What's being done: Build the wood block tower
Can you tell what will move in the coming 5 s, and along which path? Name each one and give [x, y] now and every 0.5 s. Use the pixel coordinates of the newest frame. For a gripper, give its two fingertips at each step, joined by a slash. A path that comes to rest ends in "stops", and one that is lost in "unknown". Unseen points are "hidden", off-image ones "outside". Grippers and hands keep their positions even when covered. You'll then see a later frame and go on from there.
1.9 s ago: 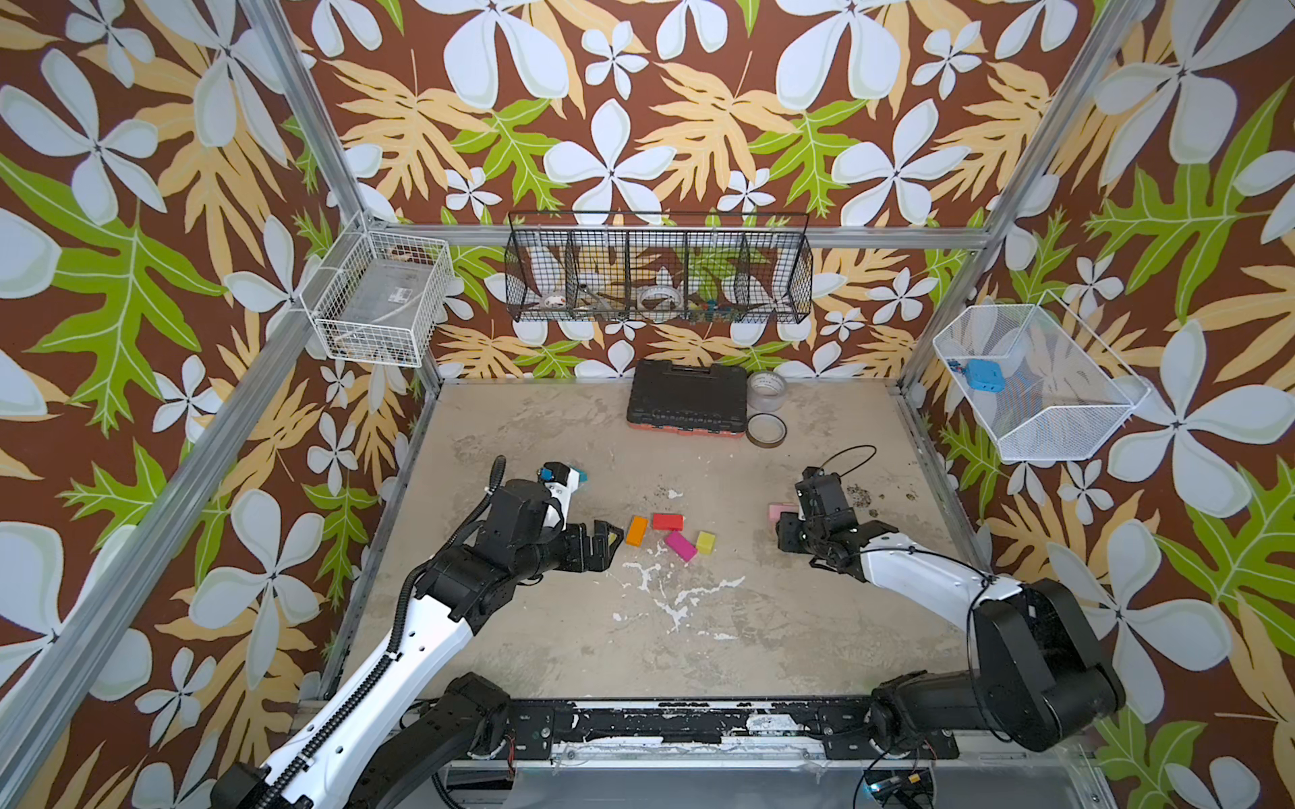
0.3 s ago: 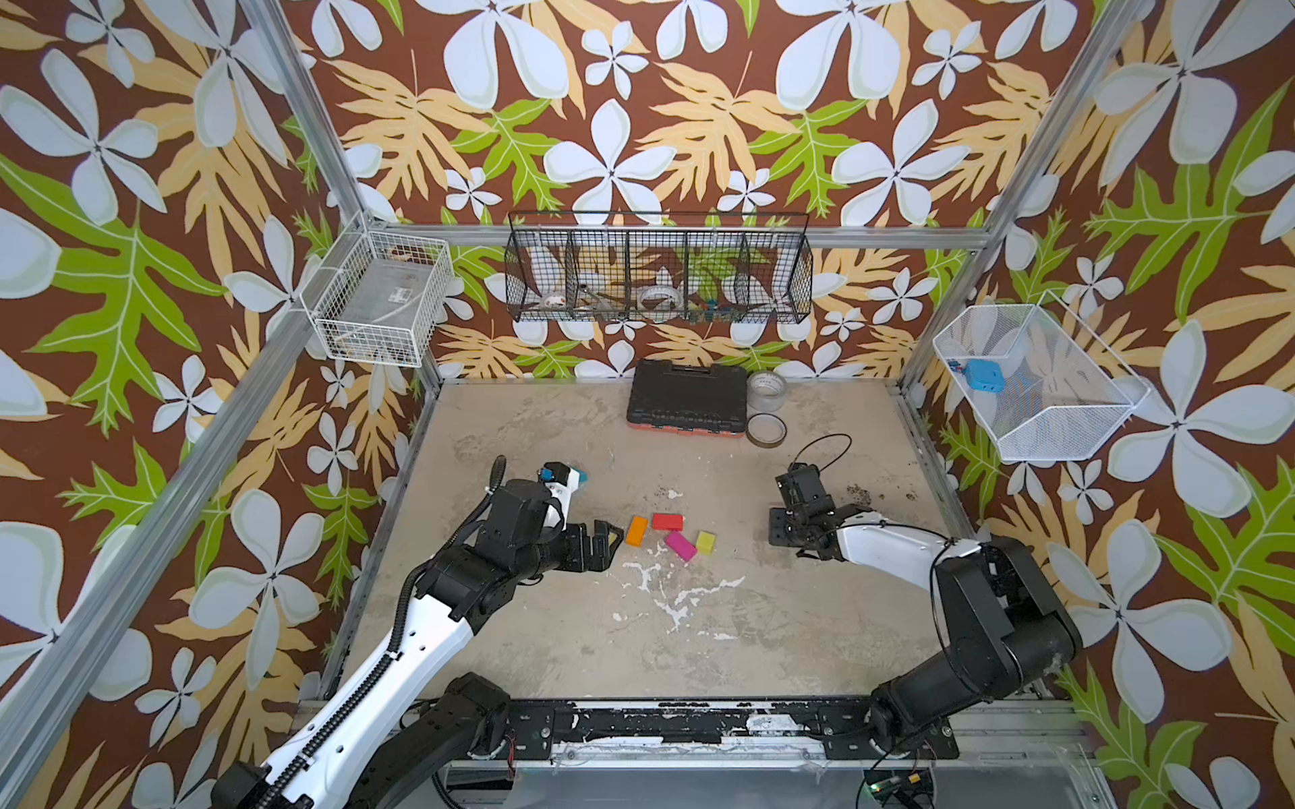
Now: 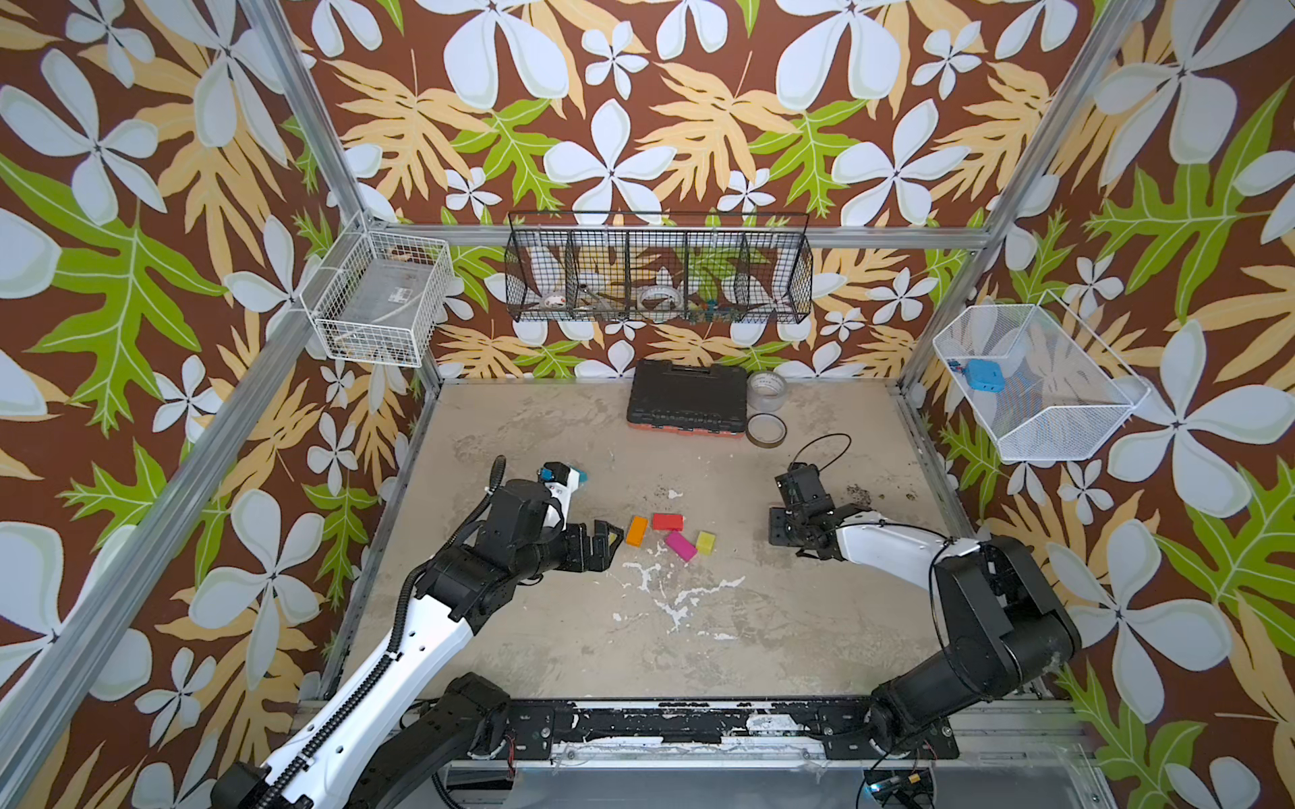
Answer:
robot's right gripper: [773, 525]/[798, 527] [772, 524]/[797, 525] [772, 523]/[797, 524] [767, 525]/[802, 526] [768, 525]/[810, 527] [775, 523]/[821, 526] [725, 528]/[763, 526] [670, 539]/[703, 530] [660, 550]/[687, 541] [665, 551]/[683, 544] [675, 545]/[688, 541]

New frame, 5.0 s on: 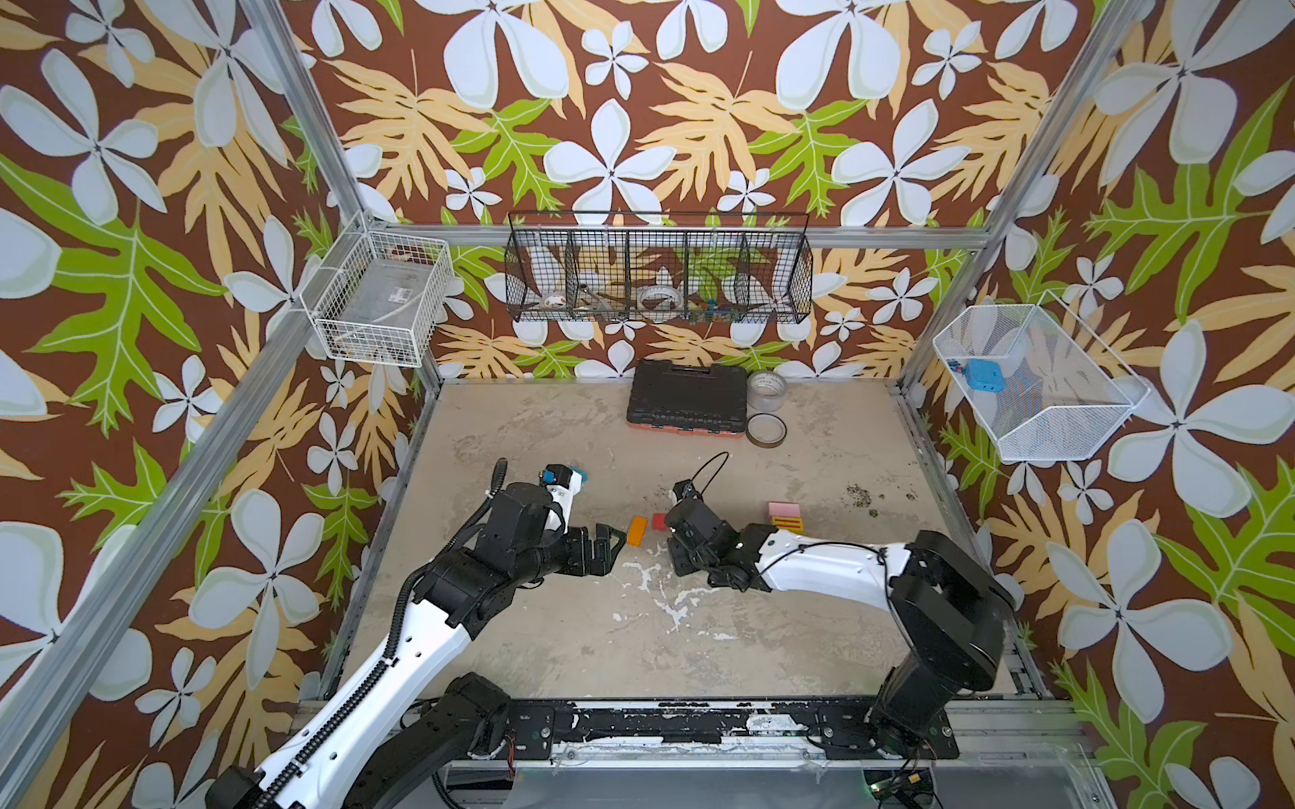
magenta block: hidden [743, 461] [787, 479] hidden hidden hidden hidden hidden hidden hidden [791, 516]
robot's right gripper: [676, 542]/[688, 539] [733, 464]/[747, 464] [782, 482]/[796, 483] [787, 505]/[801, 506] [794, 516]/[807, 517] [788, 518]/[801, 519] [784, 517]/[797, 518] [780, 515]/[799, 517] [782, 515]/[800, 516] [781, 515]/[803, 517] [789, 489]/[834, 496]

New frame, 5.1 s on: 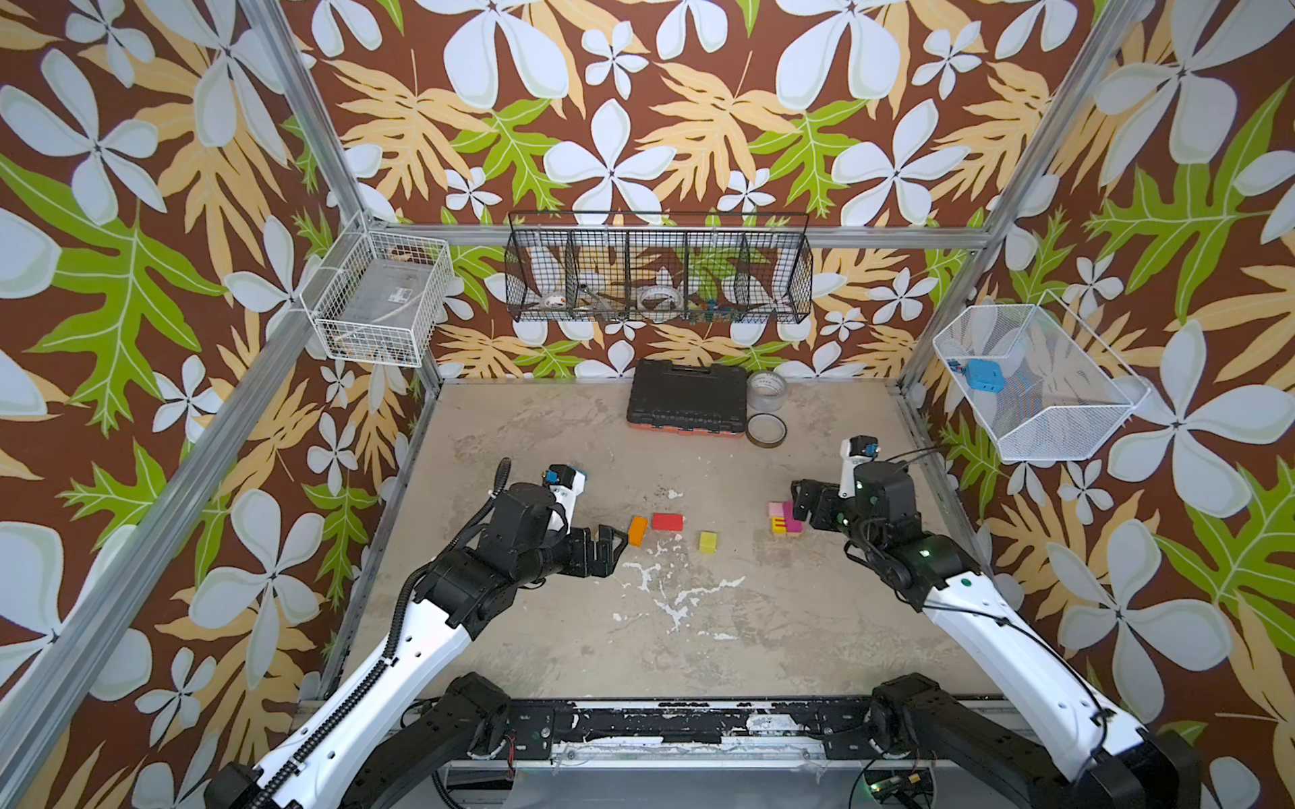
robot's left gripper: [579, 533]/[628, 539] [562, 511]/[615, 515] [563, 533]/[606, 518] [593, 552]/[632, 544] [622, 544]/[657, 543] [624, 541]/[655, 542] [624, 541]/[651, 543] [628, 532]/[651, 533] [633, 531]/[648, 531] [625, 516]/[641, 516] [628, 492]/[646, 489]
robot's right gripper: [792, 485]/[840, 492] [798, 486]/[849, 493] [804, 473]/[857, 477] stops

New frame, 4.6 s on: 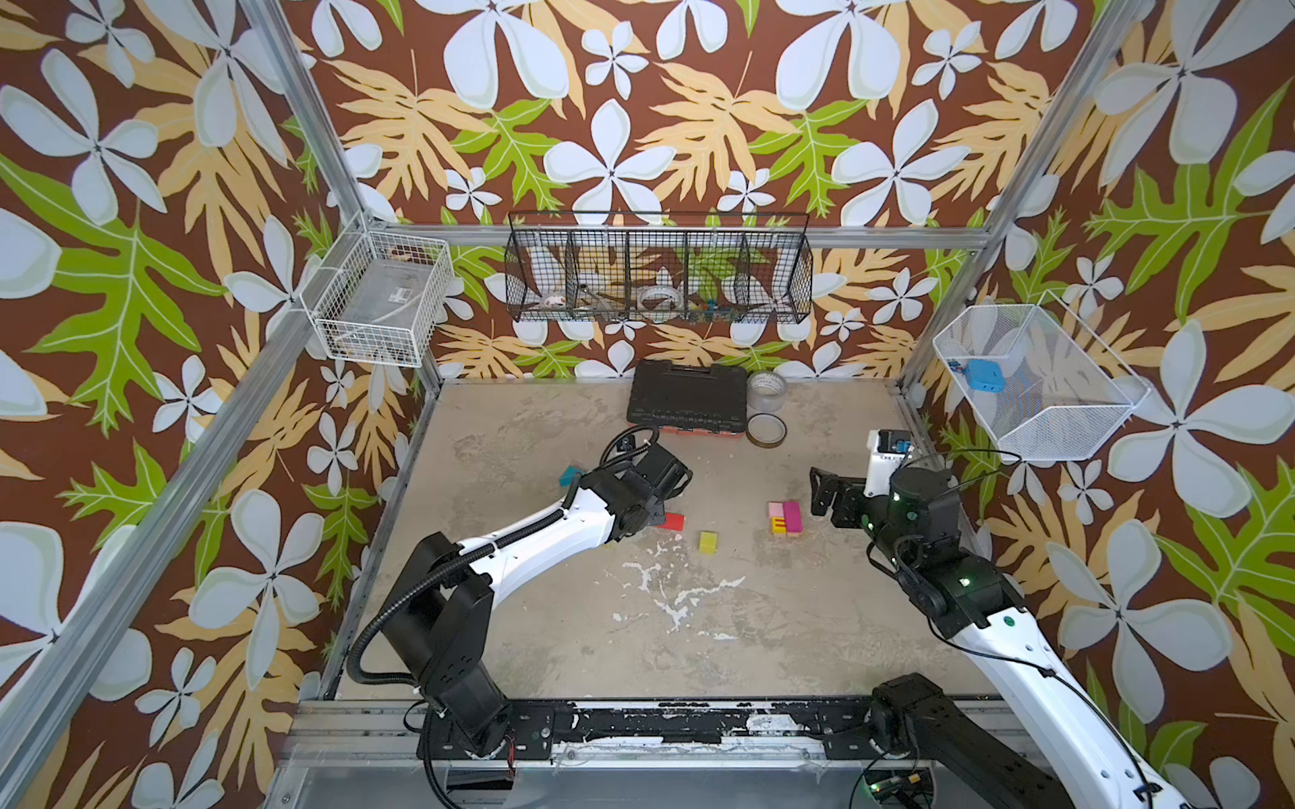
robot's left gripper: [626, 505]/[642, 503] [647, 493]/[665, 491] [741, 515]/[759, 517] [763, 524]/[781, 526] stops
robot's right gripper: [811, 471]/[867, 475] [815, 471]/[870, 479] [836, 478]/[884, 496] [841, 480]/[888, 500] [850, 481]/[892, 506] [849, 480]/[890, 504] [848, 480]/[888, 504] [847, 479]/[888, 504] [846, 480]/[887, 504] [844, 481]/[884, 506] [834, 515]/[868, 541]

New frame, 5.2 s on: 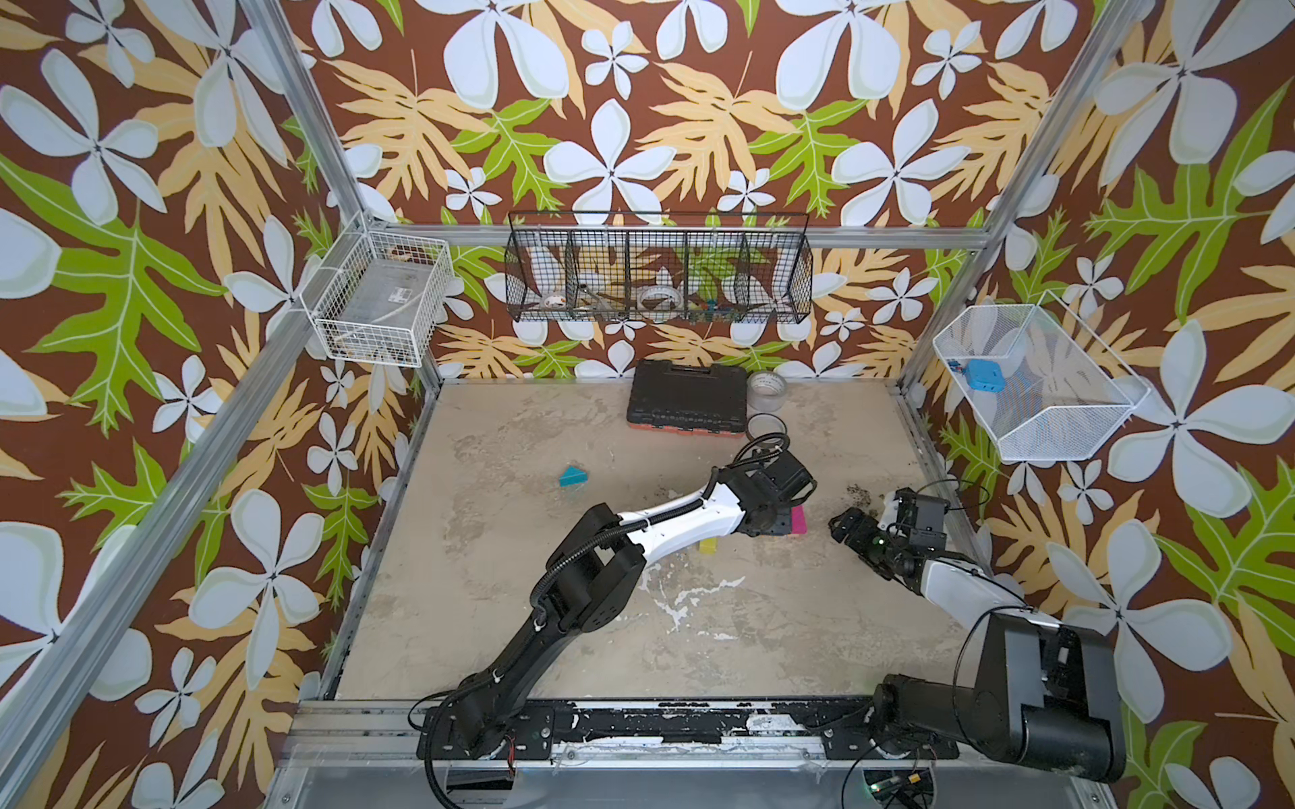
robot's right gripper: [830, 522]/[862, 548] [822, 517]/[852, 541] [816, 516]/[846, 539] [815, 515]/[845, 538] [814, 514]/[844, 536] [812, 507]/[841, 528] [813, 508]/[842, 529] [816, 512]/[846, 534] [827, 530]/[838, 538] [818, 526]/[825, 530] [807, 522]/[814, 526]

